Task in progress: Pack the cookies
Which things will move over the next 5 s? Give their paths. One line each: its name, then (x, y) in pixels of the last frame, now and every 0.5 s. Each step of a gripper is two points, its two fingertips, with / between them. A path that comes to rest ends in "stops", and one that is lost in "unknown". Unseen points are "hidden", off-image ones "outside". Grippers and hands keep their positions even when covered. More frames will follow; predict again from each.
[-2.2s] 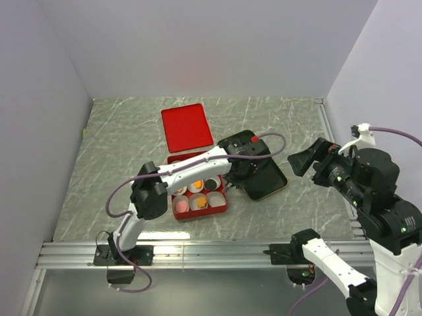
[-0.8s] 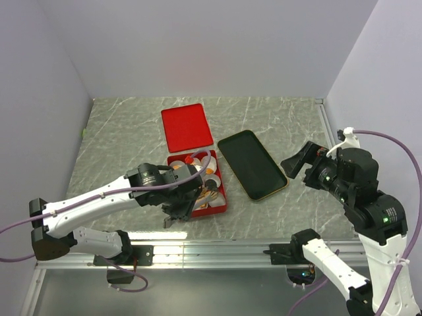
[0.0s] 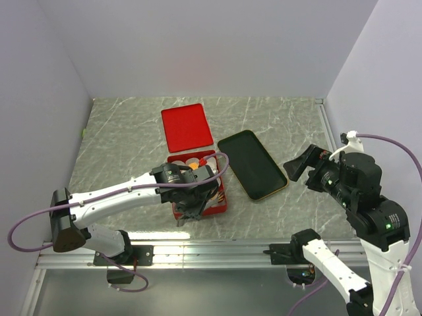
metal tongs: (200, 209) (200, 210) (187, 191) (175, 171) (153, 195) (145, 207) stops
robot's left gripper: (191, 215)/(198, 219) (189, 215)/(199, 219) (190, 213)/(200, 218) (173, 182)/(187, 184) (135, 180)/(153, 175) (139, 178)/(152, 175) (155, 193)/(161, 192) (155, 211)/(161, 209) (152, 199)/(159, 197) (145, 173)/(151, 171) (157, 144)/(162, 142)
robot's right gripper: (286, 163)/(309, 172) (285, 165)/(308, 173) (285, 164)/(308, 173) (286, 164)/(309, 173) (286, 164)/(309, 173) (287, 166)/(310, 175) (285, 168)/(308, 177) (284, 168)/(307, 177) (285, 169)/(308, 178) (291, 175)/(314, 184) (289, 174)/(313, 184)

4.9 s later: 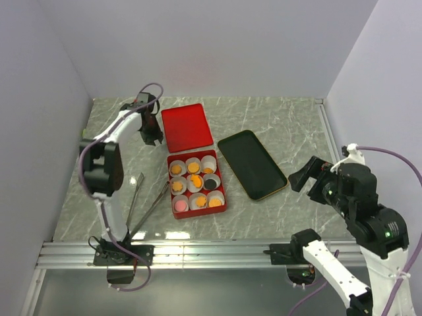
red square tin lid: (187, 127) (187, 127) (186, 125) (180, 96) (171, 68) (162, 89) (162, 98) (162, 103) (164, 107) (168, 103) (180, 101)
robot's left gripper: (155, 145)/(161, 143) (162, 136)/(167, 134) (165, 131)/(165, 131) (154, 94)/(154, 94) (132, 85)/(132, 85) (127, 100)/(127, 100) (128, 105)/(128, 105) (126, 108)/(126, 108) (126, 105)/(126, 105) (131, 104)/(131, 104) (141, 103)/(141, 103)
robot's right gripper: (291, 176)/(314, 185) (284, 149)/(308, 162) (281, 142)/(305, 155) (257, 119)/(277, 132) (227, 87)/(231, 111) (223, 91)/(224, 119) (212, 88)/(212, 117) (196, 98)/(200, 127) (196, 117)/(207, 144) (195, 109)/(202, 140) (195, 104)/(196, 118)

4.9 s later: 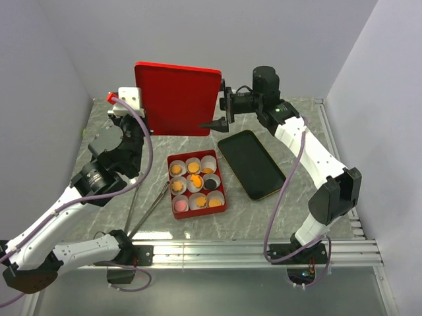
red square tin lid: (178, 99) (185, 106) (205, 88) (213, 126) (208, 152) (203, 169) (200, 172) (198, 178) (199, 183) stops
robot's left gripper: (140, 103)/(140, 103) (141, 105)/(141, 105) (136, 123)/(150, 126) (141, 111)/(168, 116) (153, 135)/(171, 130) (166, 173)/(179, 165) (166, 184)/(179, 175) stops
robot's right gripper: (194, 96)/(197, 126) (197, 105)/(197, 109) (222, 82)/(221, 85) (229, 128)/(230, 131) (229, 157)/(230, 159) (211, 166)/(212, 167) (208, 166)/(209, 167) (209, 174)/(210, 175) (209, 181)/(214, 186) (212, 184)/(219, 188) (218, 189)/(226, 192)

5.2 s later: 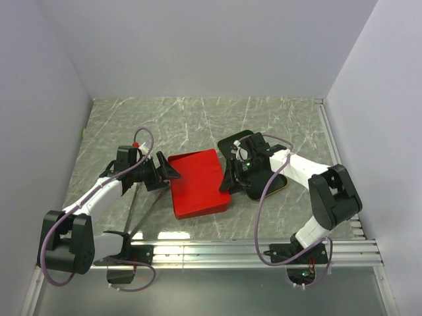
red square tin lid: (199, 183) (199, 183) (199, 183) (197, 181) (195, 179) (193, 177) (191, 176) (189, 174) stops
red cookie tin with paper cups: (196, 184) (196, 184) (196, 184) (195, 183) (194, 181) (193, 179) (191, 178) (189, 175) stops
robot's left gripper: (167, 184)/(180, 176) (167, 185)/(181, 177) (169, 186)/(182, 178) (170, 187)/(183, 179) (169, 187)/(183, 179) (168, 188)/(183, 180) (167, 187)/(182, 180) (161, 177)/(177, 169) (151, 166)/(168, 157) (149, 161)/(166, 152) (145, 155)/(164, 146)
robot's right gripper: (220, 190)/(228, 193) (224, 190)/(229, 191) (226, 192)/(229, 193) (225, 193)/(228, 194) (222, 191)/(225, 192) (218, 183)/(220, 184) (217, 182)/(219, 183) (214, 176)/(217, 178) (209, 167)/(218, 171) (215, 164)/(224, 169) (219, 165)/(228, 170)

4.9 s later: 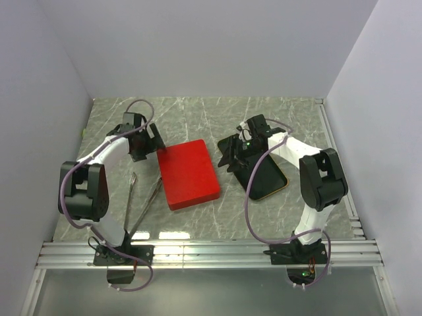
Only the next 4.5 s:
robot's left gripper: (146, 157)/(164, 148) (136, 135)/(156, 126) (131, 140)/(151, 131) (111, 150)/(132, 141) (113, 171)/(133, 163) (118, 152)/(140, 146) stops
robot's right gripper: (219, 165)/(228, 170) (221, 148)/(230, 153) (232, 145)/(241, 147) (257, 162)/(274, 157) (258, 164)/(277, 158) (260, 164)/(280, 156) (258, 163)/(280, 159) (277, 150)/(298, 155) (286, 147)/(306, 154) (281, 154)/(301, 159)

